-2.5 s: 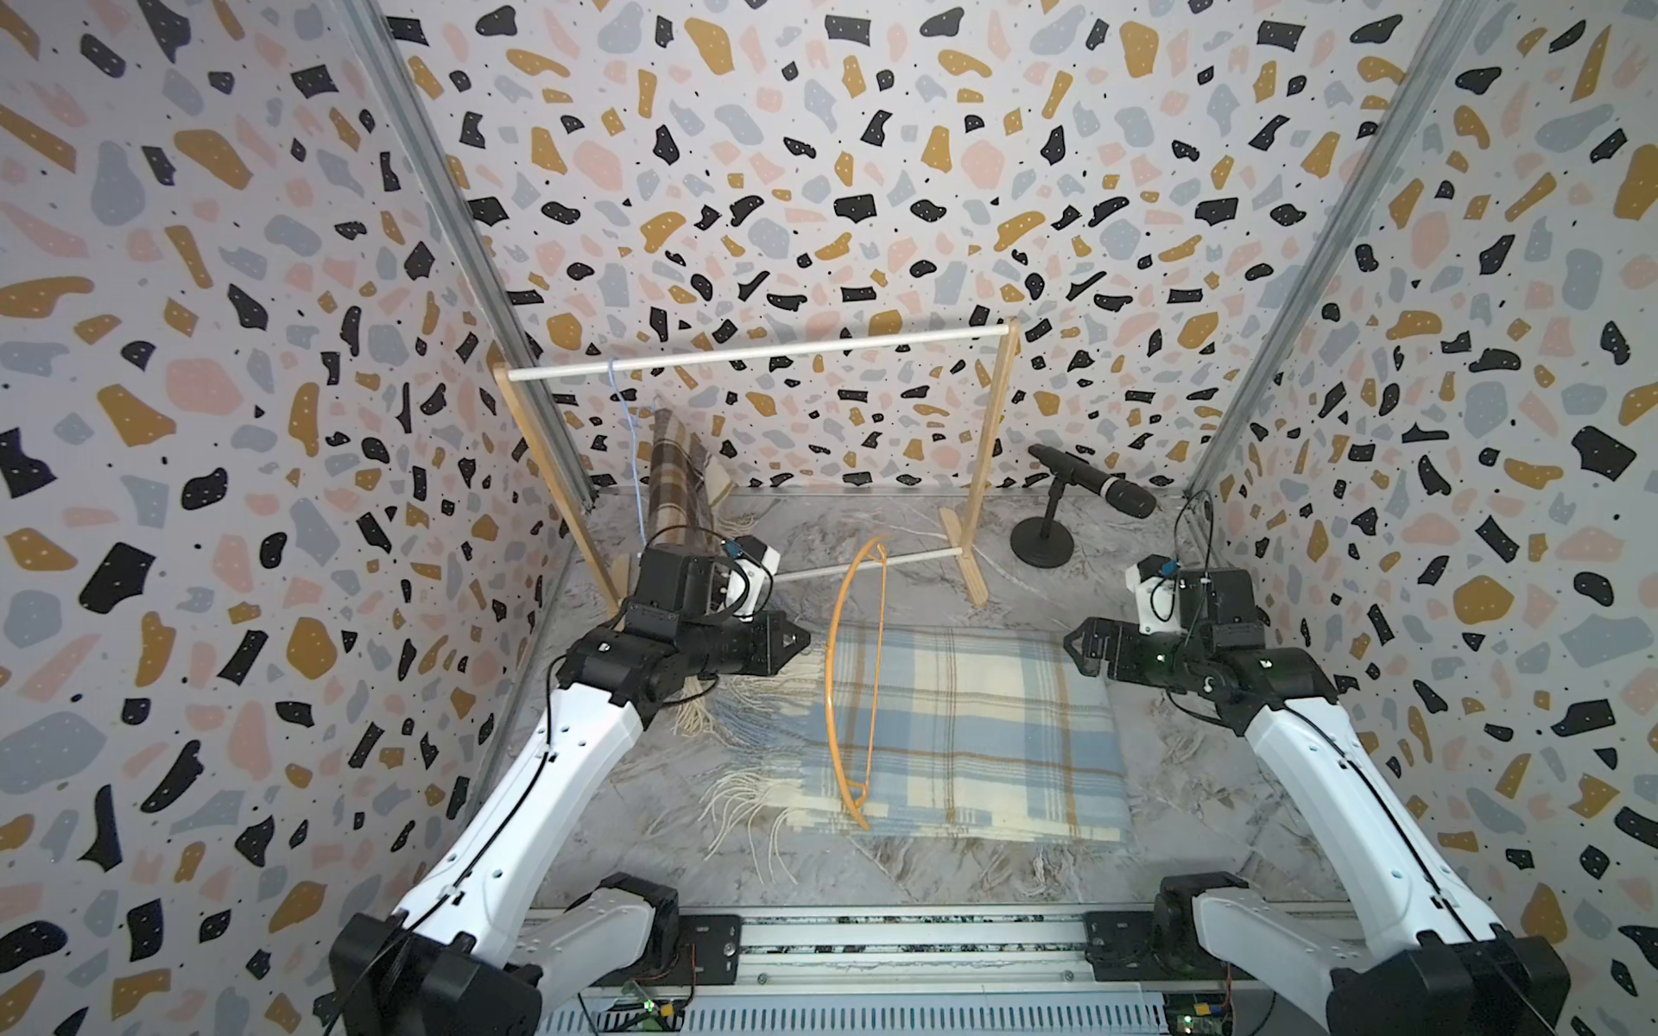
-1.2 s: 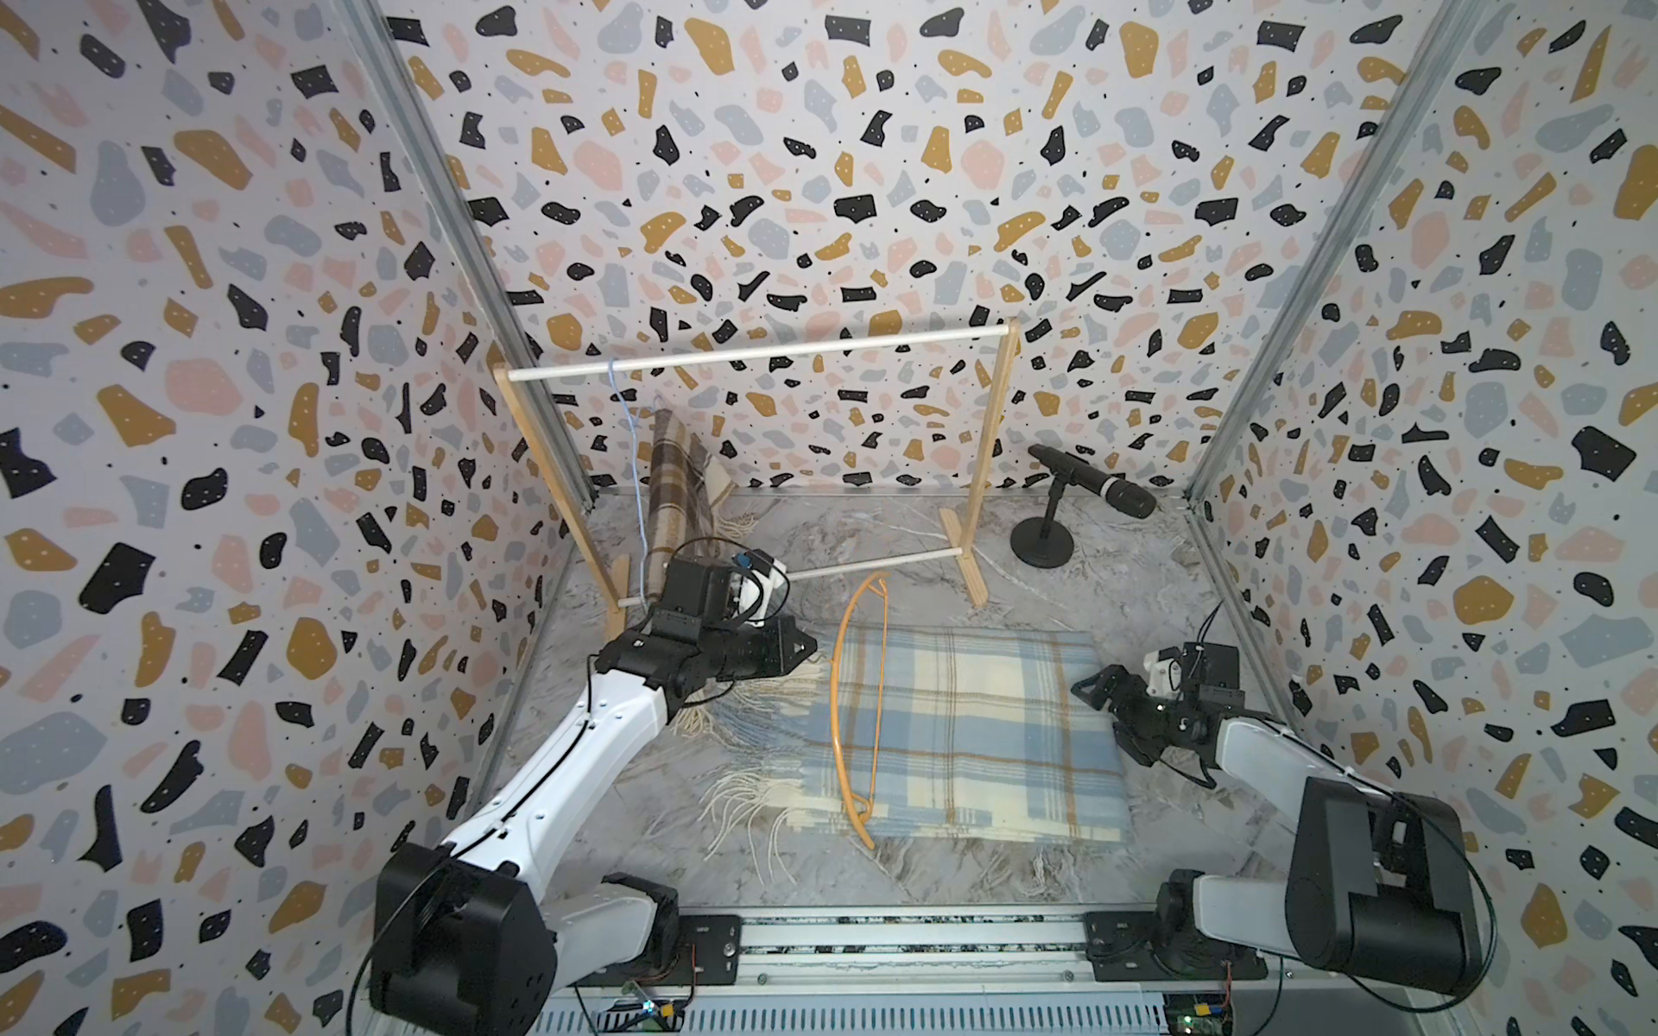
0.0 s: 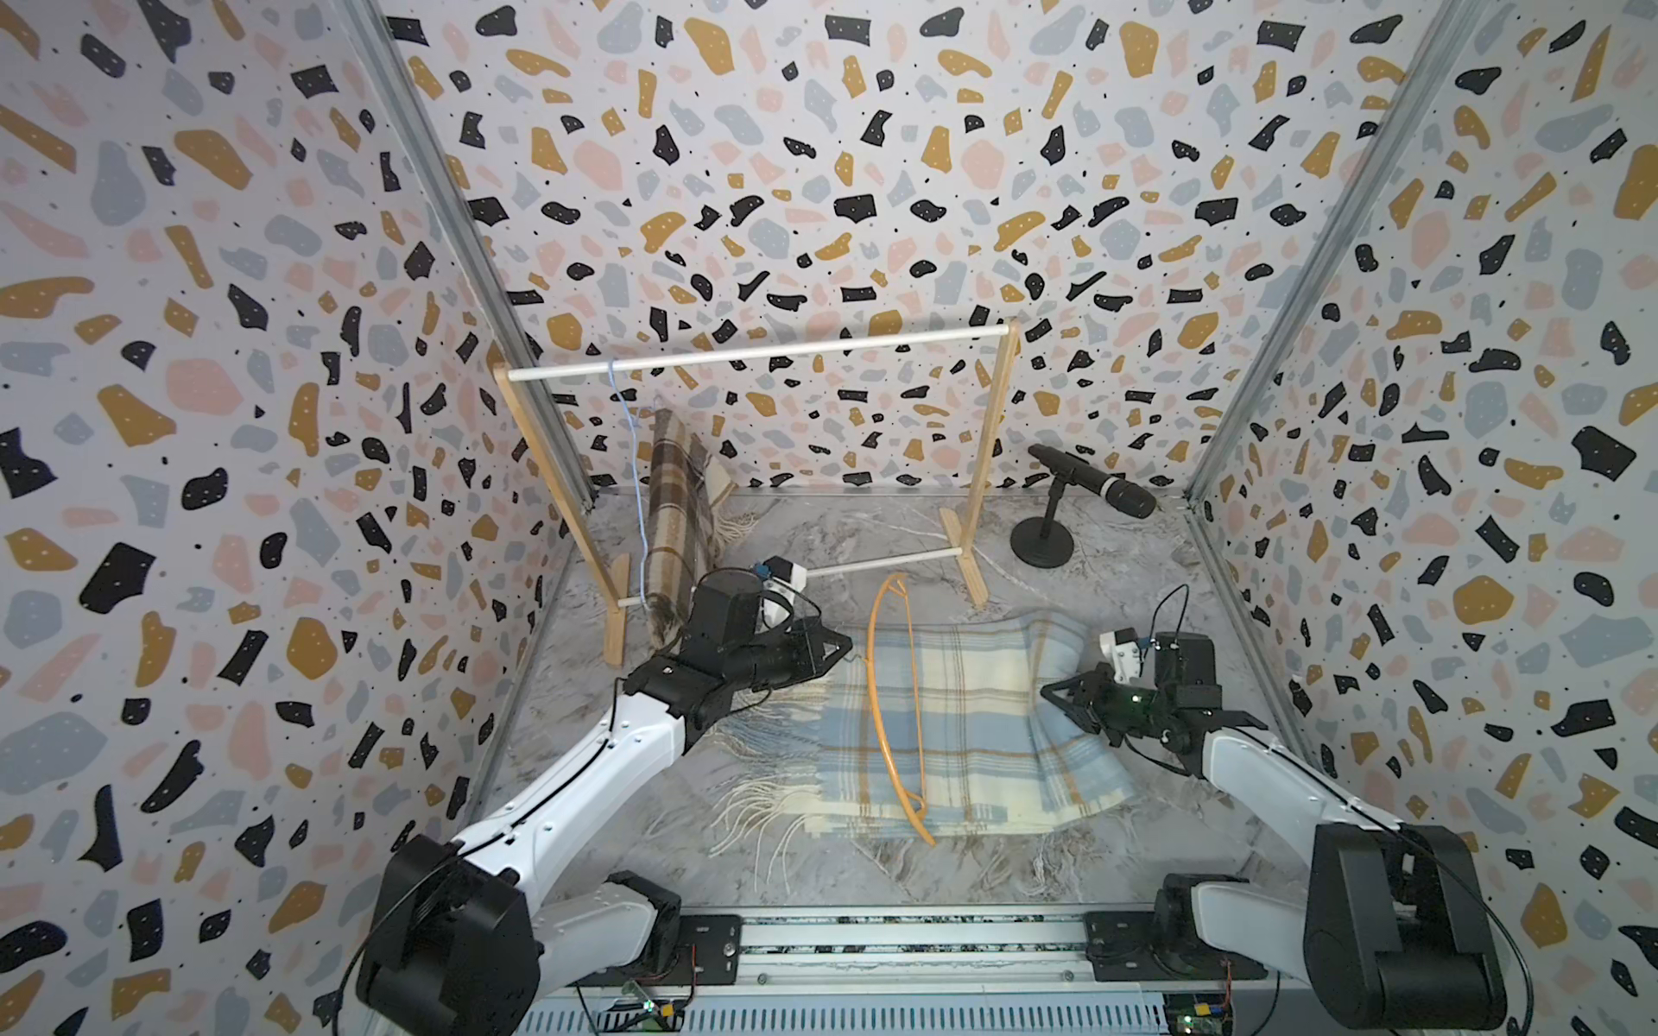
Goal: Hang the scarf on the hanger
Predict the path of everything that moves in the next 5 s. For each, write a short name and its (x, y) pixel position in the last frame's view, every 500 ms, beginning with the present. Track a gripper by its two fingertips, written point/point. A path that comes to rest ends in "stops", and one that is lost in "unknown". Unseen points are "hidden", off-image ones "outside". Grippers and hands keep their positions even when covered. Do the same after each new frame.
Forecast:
orange wooden hanger: (896, 704) (916, 714) (935, 723) stops
blue and cream plaid scarf: (912, 733) (899, 736) (886, 738) (870, 743) stops
robot's left gripper: (849, 645)/(851, 645) (878, 655)/(879, 655) (893, 656)/(894, 656) (897, 657)/(897, 657) (899, 656)/(901, 656) (903, 656)/(904, 656) (902, 658)/(903, 658) (901, 658)/(903, 658) (898, 660)/(899, 660) (846, 655)/(882, 652) (874, 700)/(901, 687)
robot's right gripper: (1042, 693)/(1043, 694) (1029, 690)/(1030, 692) (981, 680)/(982, 682) (920, 688)/(921, 690) (896, 694)/(897, 695) (902, 697)/(916, 708) (920, 674)/(937, 685) (908, 662)/(919, 673) stops

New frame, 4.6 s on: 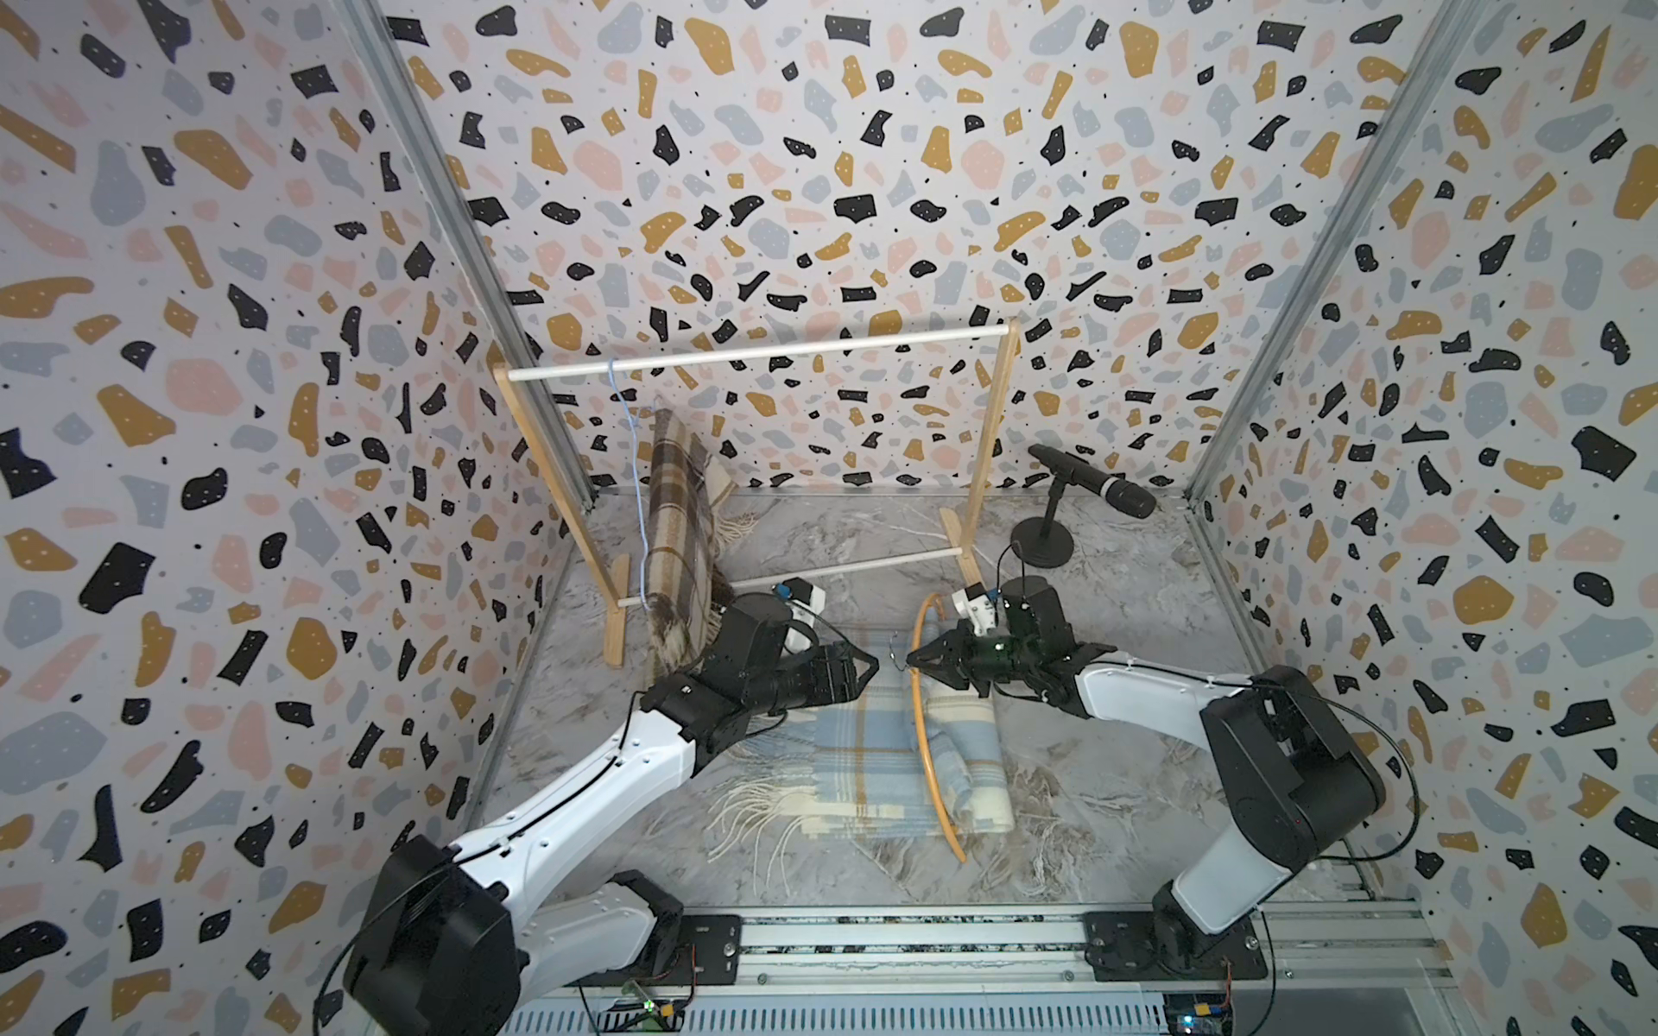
orange wooden hanger: (935, 723) (945, 721) (948, 720) (948, 718) (948, 717) (940, 713) (940, 716) (941, 725) (943, 718) (948, 702) (943, 640)
blue and cream plaid scarf: (863, 746) (874, 744) (881, 743) (885, 743) (886, 743) (872, 731) (856, 726) (849, 729) (857, 726) (873, 717) (909, 681)
robot's left gripper: (841, 671)/(877, 666) (886, 703)/(911, 688) (909, 703)/(927, 689) (911, 708)/(927, 698) (930, 719)/(944, 711) (898, 673)/(899, 672) (835, 680)/(837, 680) (810, 699)/(812, 699) (788, 705)/(796, 703) (769, 695)/(784, 691) (809, 628)/(836, 626)
robot's right gripper: (909, 659)/(911, 662) (912, 659)/(914, 662) (921, 659)/(923, 661) (926, 652)/(928, 655) (927, 652)/(928, 655) (926, 638)/(928, 641) (921, 639)/(923, 642) (925, 652)/(926, 655) (924, 647)/(925, 649) (930, 618)/(931, 621) (938, 542)/(939, 546)

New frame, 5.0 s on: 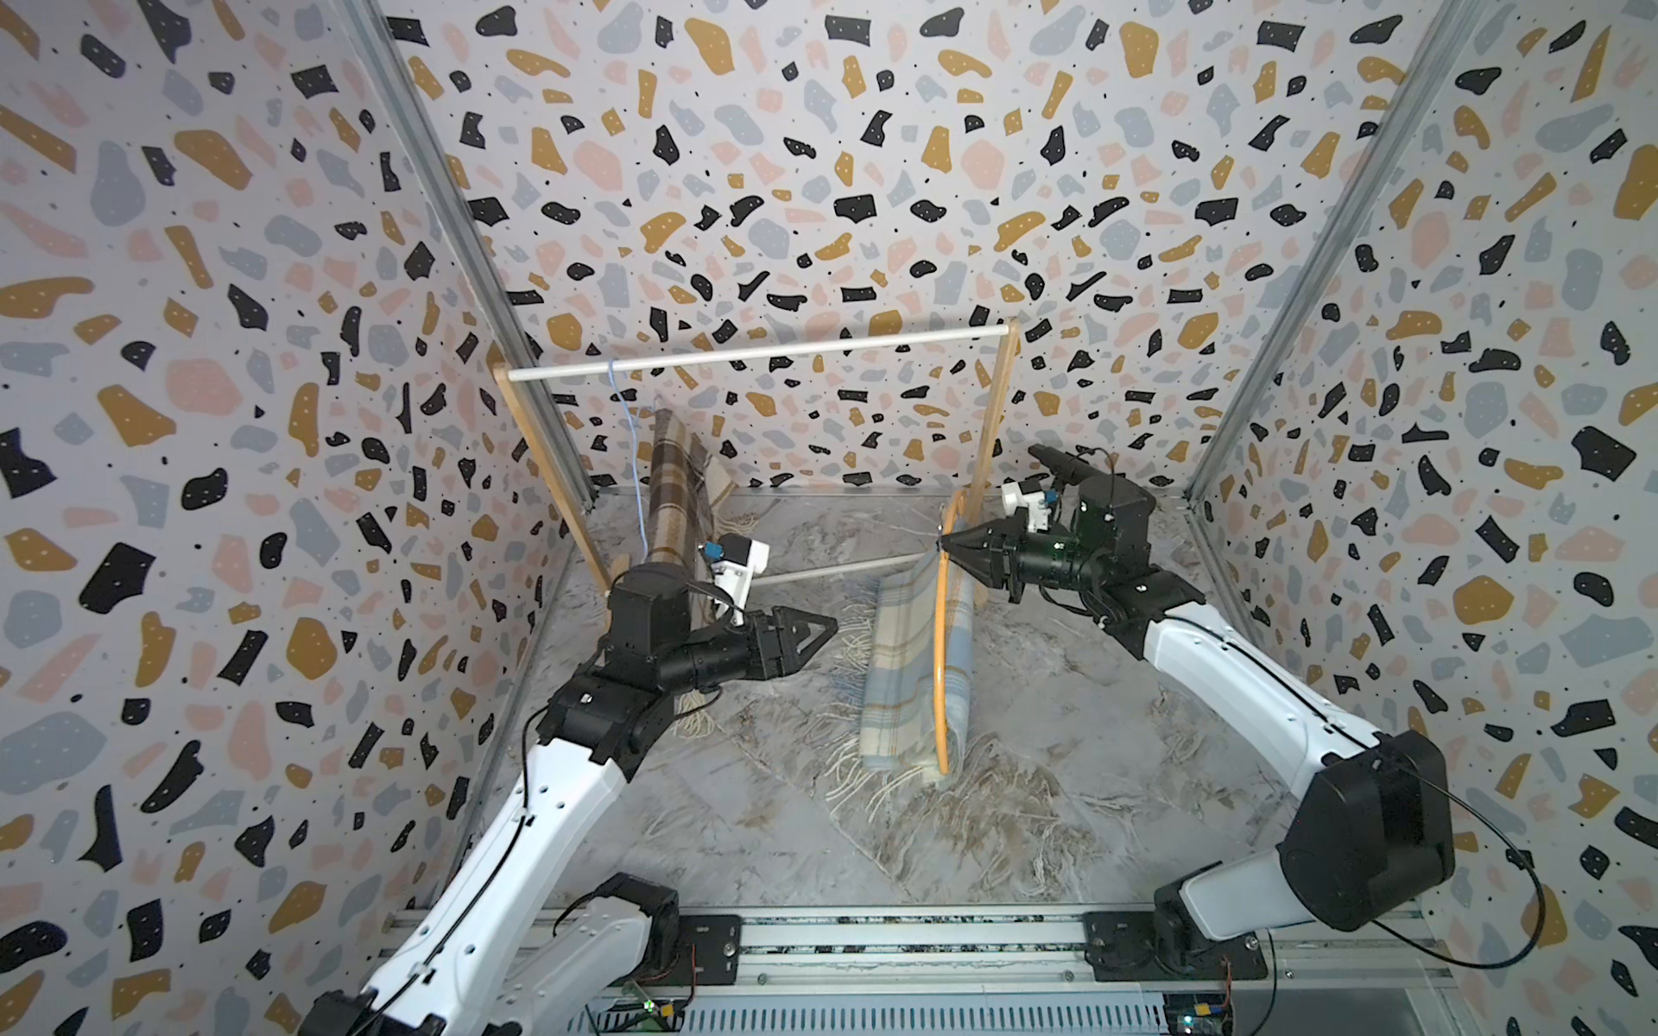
orange wooden hanger: (943, 640) (939, 612) (938, 607) (925, 585) (910, 544) (912, 533) (909, 527) (907, 523) (904, 521) (898, 518) (889, 511)
blue and cream plaid scarf: (909, 681) (934, 665) (934, 662) (910, 651) (887, 632) (900, 619) (893, 609) (891, 603) (889, 601) stops
robot's left gripper: (809, 628)/(836, 626) (912, 622)/(938, 626) (958, 623)/(961, 623) (951, 603)/(955, 603) (950, 557)/(954, 556) (950, 539)/(953, 538) (950, 535)/(953, 534) (950, 527)/(952, 526) (949, 524)/(952, 522) (949, 521)/(952, 520) (923, 509)/(925, 507)
robot's right gripper: (938, 542)/(939, 546) (943, 510)/(943, 514) (945, 502)/(945, 506) (985, 503)/(1003, 521) (982, 616)/(1000, 597) (946, 649)/(953, 606) (919, 636)/(922, 619) (910, 603)/(911, 597) (909, 589)/(911, 584) (906, 594)/(914, 578) (951, 634)/(983, 588)

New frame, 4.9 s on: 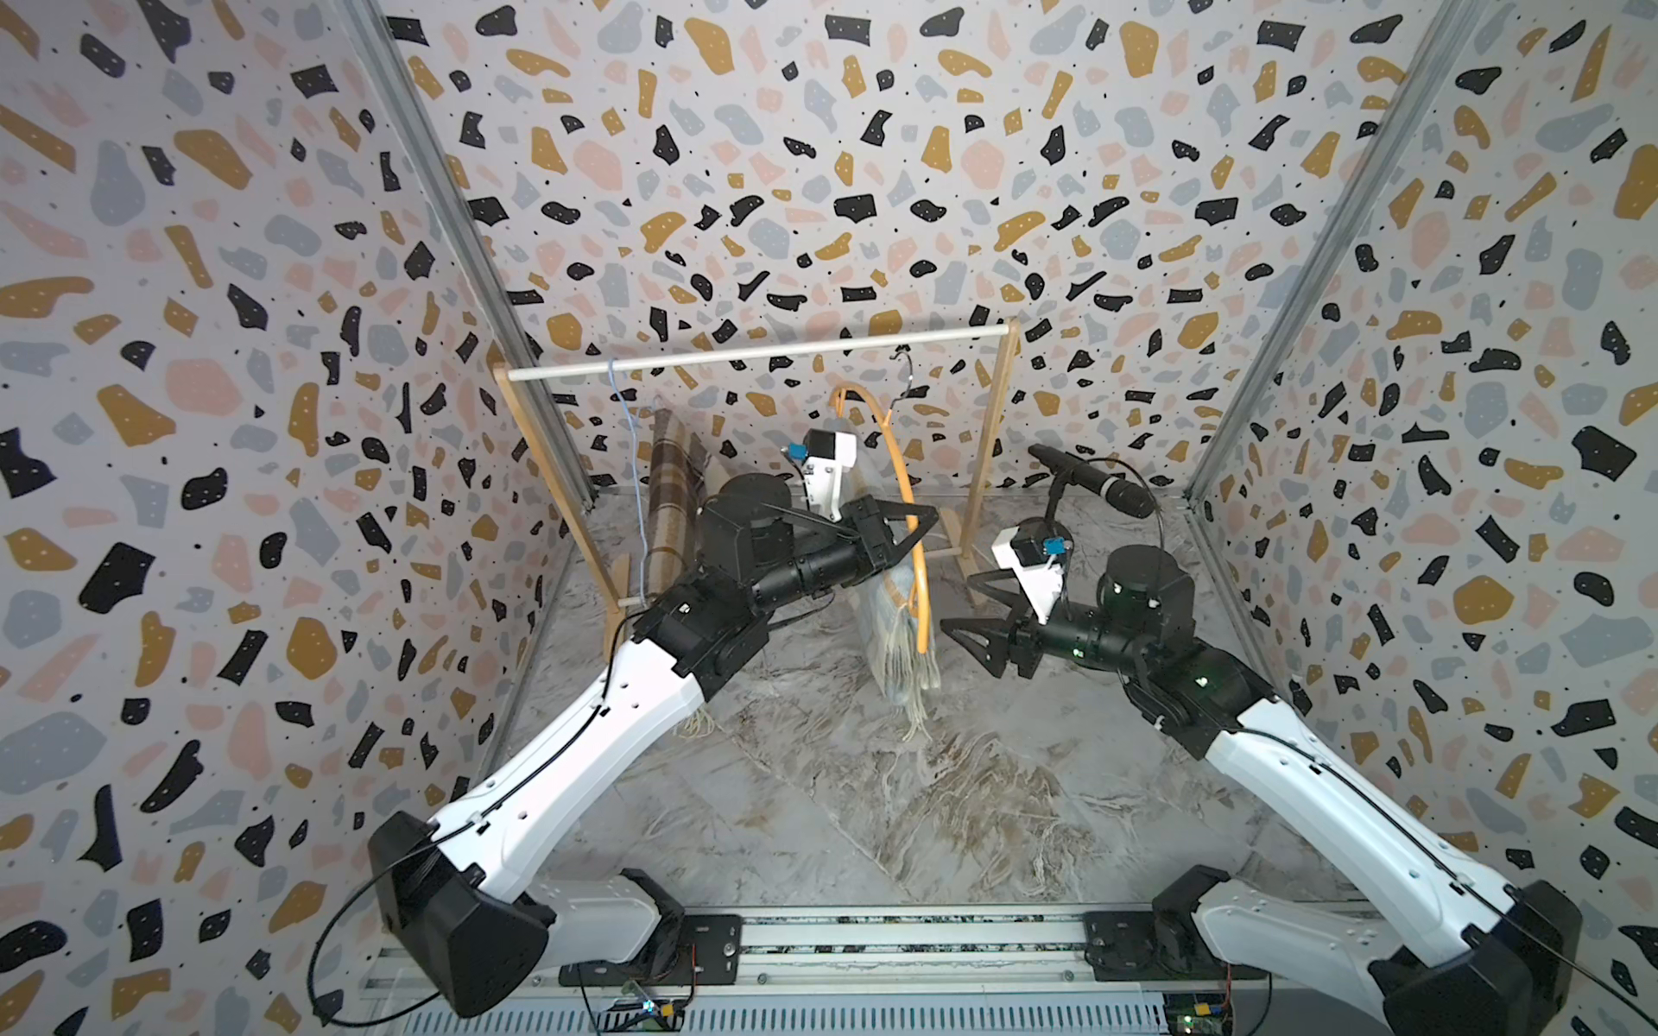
orange wooden hanger: (894, 515) (879, 488) (881, 468) (883, 471) (863, 482) (847, 448) stops
blue and cream plaid scarf: (894, 593) (868, 568) (876, 549) (876, 554) (876, 549) (865, 497) (871, 523) stops
robot's left gripper: (930, 514)/(933, 512) (910, 483)/(912, 481) (909, 453)/(911, 450) (908, 460)/(914, 454) (836, 489)/(863, 477) (694, 594)/(764, 588) (679, 692)/(749, 677) (629, 705)/(703, 680) (598, 688)/(673, 659) (628, 658)/(699, 642) (665, 655)/(730, 650)
robot's right gripper: (940, 625)/(968, 583) (983, 648)/(1031, 596) (987, 645)/(1038, 596) (992, 643)/(1048, 599) (1039, 585)/(1112, 557) (1085, 577)/(1165, 570) (1097, 634)/(1172, 635) (1108, 639)/(1177, 644) (1096, 648)/(1161, 651) stops

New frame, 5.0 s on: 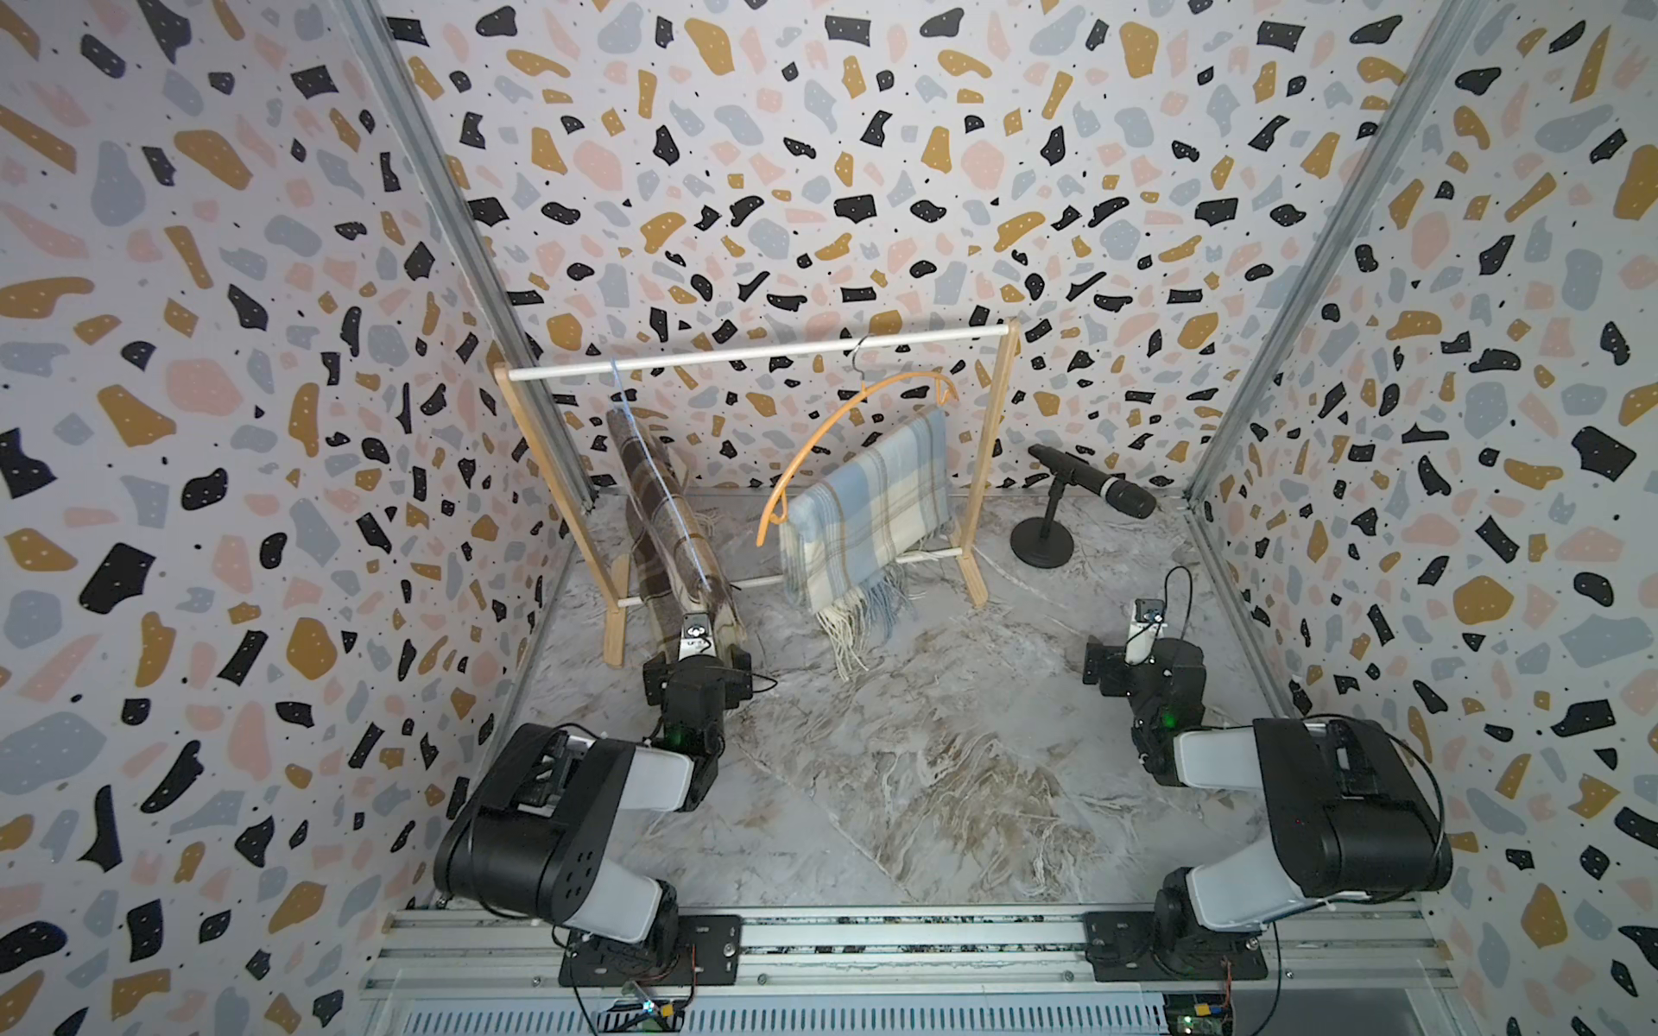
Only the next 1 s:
robot's left gripper: (665, 655)/(730, 650) (676, 637)/(741, 637) (641, 619)/(711, 615)

